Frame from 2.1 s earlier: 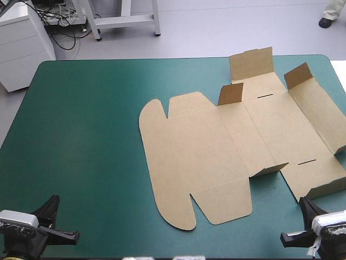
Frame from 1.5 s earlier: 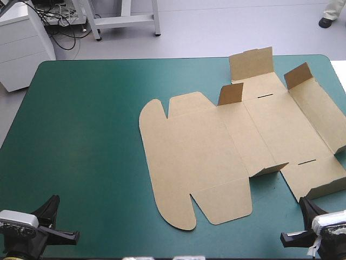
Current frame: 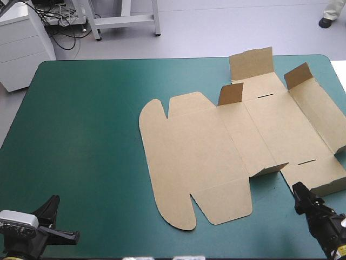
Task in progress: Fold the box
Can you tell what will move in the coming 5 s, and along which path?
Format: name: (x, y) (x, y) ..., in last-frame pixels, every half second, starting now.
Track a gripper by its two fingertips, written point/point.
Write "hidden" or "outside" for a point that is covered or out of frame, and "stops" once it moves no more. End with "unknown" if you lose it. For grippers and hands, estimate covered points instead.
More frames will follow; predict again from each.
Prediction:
brown cardboard box: (240, 142) (240, 142) (240, 142) (240, 141) (234, 141) (214, 151) (202, 162) (197, 168) (190, 171) (187, 171) (187, 171)
right gripper: (295, 186)/(299, 183) (267, 154)/(280, 145) (267, 160)/(276, 151) (268, 166)/(272, 159) (266, 170)/(268, 165) (261, 160)/(262, 156) (251, 136)/(252, 133) (228, 123)/(230, 121) (197, 121)/(198, 118) (182, 121)/(183, 115) (180, 119)/(182, 108)

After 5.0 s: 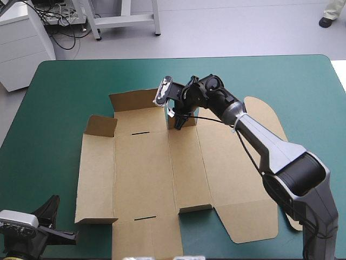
brown cardboard box: (187, 171) (187, 171) (187, 171) (187, 171) (187, 171) (187, 171) (187, 171) (188, 171) (189, 171) (183, 171) (175, 171)
left gripper: (54, 196)/(58, 196) (53, 195)/(58, 196) (38, 194)/(65, 197) (32, 182)/(61, 183) (61, 173)/(70, 175) (76, 173)/(83, 184) (87, 183)/(92, 195) (100, 189)/(106, 194) (103, 198)/(106, 201) (108, 170)/(110, 172) (117, 125)/(119, 127)
right gripper: (180, 119)/(182, 108) (192, 108)/(200, 97) (223, 111)/(231, 101) (255, 133)/(259, 123) (271, 162)/(273, 155) (276, 171)/(277, 167) (277, 173)/(278, 170) (277, 174)/(278, 170) (277, 174)/(278, 171) (278, 176)/(279, 172) (279, 178)/(280, 175)

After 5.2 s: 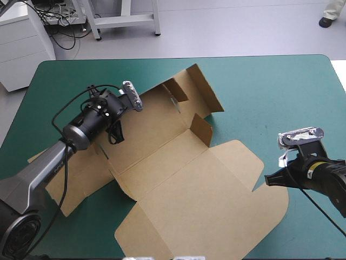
brown cardboard box: (172, 171) (181, 178) (191, 185) (195, 188) (195, 188) (195, 188) (195, 188) (194, 188) stops
left gripper: (120, 110)/(122, 112) (138, 117)/(140, 120) (157, 124)/(157, 128) (164, 128)/(164, 132) stops
right gripper: (279, 179)/(280, 175) (282, 180)/(283, 177) (285, 182)/(286, 178) (288, 186)/(288, 182) (288, 173)/(288, 169) (281, 124)/(281, 120) (274, 105)/(274, 101) (271, 108)/(271, 105) (272, 131)/(272, 127) (273, 154)/(272, 151) (270, 175)/(269, 172)

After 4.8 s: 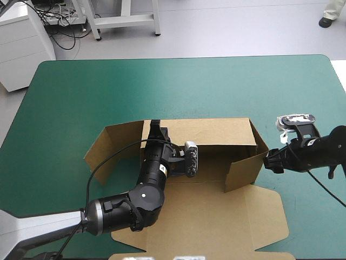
right gripper: (273, 172)/(272, 168) (263, 182)/(262, 179) (263, 186)/(261, 183) (262, 190)/(260, 186) (264, 174)/(263, 168) (267, 144)/(268, 133) (271, 114)/(273, 99) (271, 105)/(274, 87) (272, 125)/(273, 107) (273, 152)/(271, 134) (269, 175)/(263, 157)

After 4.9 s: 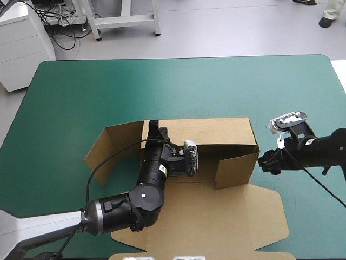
brown cardboard box: (191, 189) (192, 189) (191, 189) (192, 188) (192, 187) (193, 186) (195, 184) (197, 183) (197, 177) (195, 169) (195, 168)
left gripper: (163, 128)/(163, 133) (163, 128)/(163, 133) (163, 128)/(163, 133) (163, 128)/(163, 132) (162, 127)/(162, 132) (162, 126)/(162, 131) (163, 121)/(163, 131) (165, 116)/(164, 131) (168, 119)/(167, 136) (172, 136)/(171, 149) (162, 131)/(162, 140)
right gripper: (271, 173)/(265, 154) (263, 181)/(255, 163) (251, 182)/(242, 165) (242, 176)/(233, 158) (235, 168)/(228, 149) (243, 157)/(241, 140) (244, 149)/(241, 136) (245, 140)/(241, 132) (243, 128)/(240, 123) (240, 116)/(236, 112) (240, 115)/(236, 111)

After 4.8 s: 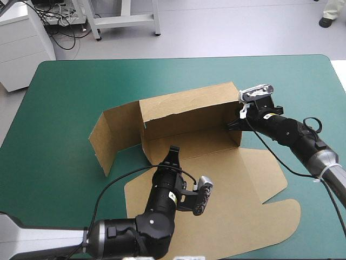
brown cardboard box: (195, 168) (195, 168) (195, 168) (195, 168) (194, 171) (194, 176) (194, 180) stops
left gripper: (175, 147)/(172, 158) (143, 108)/(145, 114) (106, 104)/(110, 108) (66, 121)/(68, 125) (58, 125)/(60, 129) stops
right gripper: (240, 115)/(236, 111) (240, 115)/(236, 111) (240, 115)/(236, 111) (240, 115)/(236, 111) (241, 117)/(238, 113) (244, 119)/(241, 116) (246, 121)/(243, 118) (241, 118)/(239, 109) (235, 115)/(236, 100) (234, 114)/(235, 95) (234, 123)/(236, 104)

